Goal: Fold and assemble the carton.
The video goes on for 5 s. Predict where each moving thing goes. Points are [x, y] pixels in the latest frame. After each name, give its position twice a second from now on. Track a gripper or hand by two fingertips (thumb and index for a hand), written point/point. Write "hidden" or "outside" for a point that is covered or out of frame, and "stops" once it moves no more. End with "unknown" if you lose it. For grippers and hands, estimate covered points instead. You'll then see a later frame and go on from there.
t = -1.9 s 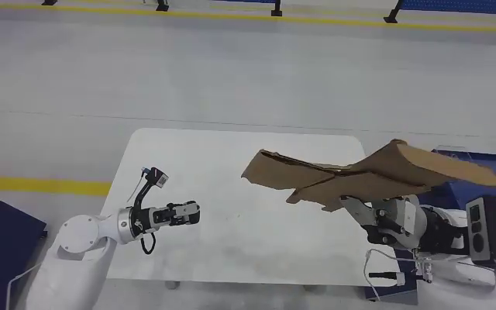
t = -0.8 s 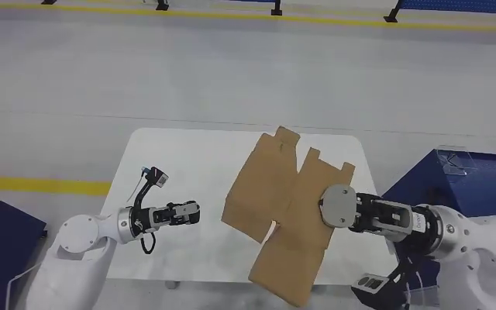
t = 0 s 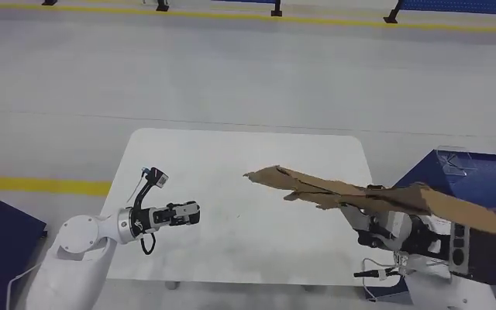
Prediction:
brown cardboard carton: [368, 198] [270, 215] [269, 220] [260, 184] [232, 196] [227, 195] [229, 201] [233, 207] [256, 178] stops
robot's left gripper: [202, 210]/[196, 206] [202, 210]/[196, 206] [202, 211]/[196, 206] [190, 193]/[168, 186] [212, 196]/[198, 192] [213, 190]/[213, 190] [216, 201]/[216, 201] [221, 202]/[221, 202] [214, 196]/[214, 193] [206, 176]/[214, 192] [223, 177]/[247, 221]
robot's right gripper: [341, 204]/[341, 203] [295, 233]/[295, 232] [295, 237]/[295, 236] [281, 193]/[281, 193] [249, 201]/[249, 201] [245, 197]/[245, 198] [277, 154]/[263, 182] [261, 160]/[255, 177] [277, 147]/[277, 147] [275, 149]/[275, 150] [270, 150]/[270, 150]

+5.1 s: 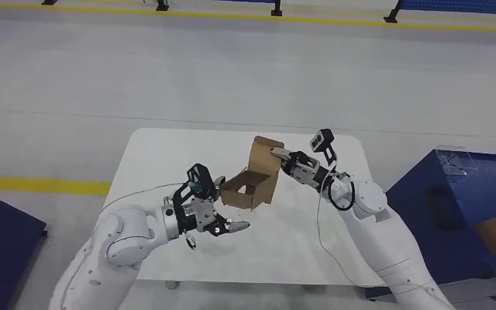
brown cardboard carton: [253, 177] [256, 179] [258, 179] [259, 176] [261, 170] [262, 164] [269, 165] [274, 170] [274, 178] [268, 181] [263, 178]
robot's left gripper: [228, 182]/[249, 228] [251, 205]/[263, 263] [252, 201]/[268, 254] [247, 195]/[265, 244] [231, 191]/[251, 235] [232, 187]/[252, 234] [193, 165]/[240, 209] [210, 172]/[259, 212] [219, 168]/[268, 210] [224, 161]/[270, 198] [247, 165]/[248, 166]
robot's right gripper: [270, 149]/[270, 149] [257, 159]/[257, 160] [257, 162]/[256, 162] [255, 165]/[255, 165] [277, 141]/[276, 142] [277, 141]/[277, 141] [270, 150]/[270, 150] [268, 156]/[267, 156] [269, 160]/[269, 161] [267, 160]/[267, 161] [265, 158]/[265, 159]

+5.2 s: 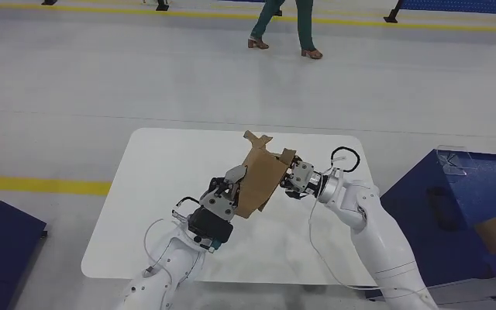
brown cardboard carton: [261, 177] [260, 169] [259, 161] [265, 163] [280, 180] [293, 197] [293, 202] [297, 201] [302, 200] [302, 209] [301, 215]
robot's left gripper: [248, 166]/[248, 166] [248, 166]/[248, 166] [244, 143]/[244, 143] [249, 148]/[249, 148] [263, 185]/[264, 185] [278, 199]/[278, 199] [280, 207]/[280, 206] [269, 211]/[272, 201] [227, 194]/[224, 149] [252, 190]/[243, 154] [263, 201]/[266, 164]
robot's right gripper: [269, 153]/[262, 165] [284, 141]/[261, 181] [352, 114]/[321, 157] [353, 116]/[320, 164] [368, 130]/[337, 171] [343, 157]/[317, 201] [307, 176]/[296, 201] [294, 186]/[294, 186] [310, 182]/[309, 183] [299, 205]/[299, 205] [300, 207]/[300, 207]

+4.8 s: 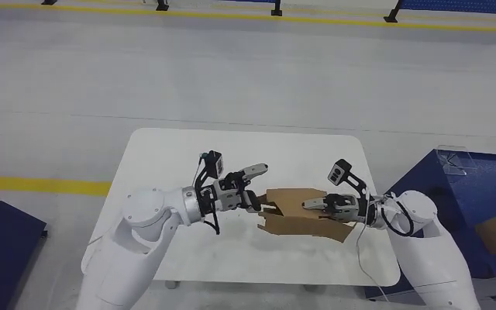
brown cardboard carton: [302, 213] [300, 218] [297, 225] [308, 211] [328, 201] [326, 208] [329, 206] [325, 194] [318, 192] [310, 202] [308, 205]
robot's left gripper: [262, 200]/[265, 164] [265, 204]/[270, 165] [276, 203]/[279, 165] [254, 183]/[250, 145] [251, 215]/[261, 180] [261, 224]/[278, 194] [266, 228]/[284, 199] [261, 220]/[276, 187] [256, 227]/[266, 189] [267, 235]/[288, 200] [262, 222]/[280, 188]
robot's right gripper: [301, 204]/[301, 205] [297, 209]/[297, 210] [293, 217]/[293, 217] [309, 201]/[309, 201] [337, 189]/[337, 190] [334, 199]/[334, 200] [338, 196]/[337, 196] [338, 183]/[337, 183] [320, 183]/[319, 183] [313, 198]/[313, 198] [310, 198]/[310, 198]

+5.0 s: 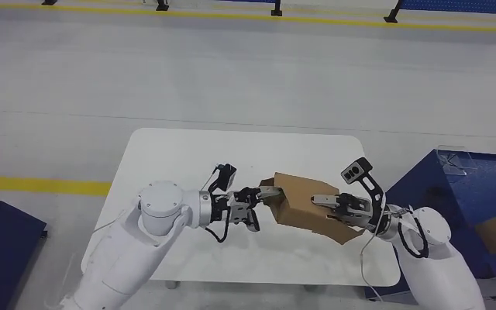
brown cardboard carton: [308, 205] [308, 205] [308, 194] [302, 195] [296, 200] [290, 205] [285, 211] [281, 214] [280, 215] [282, 219] [289, 219]
passer-by's hand: outside outside outside outside outside outside [425, 28]/[428, 33] outside [173, 6]/[175, 11] outside outside
robot's left gripper: [262, 222]/[280, 188] [263, 223]/[281, 188] [231, 194]/[207, 151] [229, 206]/[207, 155] [230, 234]/[241, 202] [237, 238]/[248, 209] [239, 241]/[256, 213] [229, 223]/[235, 191] [236, 228]/[253, 209] [239, 232]/[258, 213] [209, 188]/[211, 166]
robot's right gripper: [310, 198]/[310, 198] [310, 198]/[310, 198] [322, 185]/[321, 186] [319, 182]/[318, 183] [302, 207]/[301, 207] [296, 212]/[296, 212] [291, 216]/[290, 216] [288, 210]/[287, 210] [280, 220]/[280, 220] [279, 224]/[279, 224] [302, 202]/[302, 202]

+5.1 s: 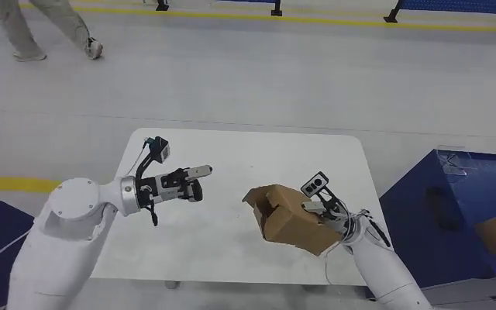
brown cardboard carton: [290, 219] [288, 226] [285, 231] [286, 232] [287, 226] [285, 215] [281, 211] [269, 220] [257, 213] stops
robot's left gripper: [205, 189]/[210, 167] [232, 223]/[246, 208] [239, 237]/[259, 223] [244, 237]/[268, 224] [228, 220]/[240, 197] [223, 215]/[231, 191] stops
robot's right gripper: [302, 205]/[301, 206] [293, 213]/[292, 213] [289, 219]/[289, 219] [285, 225]/[284, 225] [289, 216]/[288, 216] [284, 179]/[284, 180] [284, 199]/[284, 199] [277, 218]/[276, 218] [296, 176]/[271, 201] [317, 152]/[295, 196] [318, 156]/[296, 196]

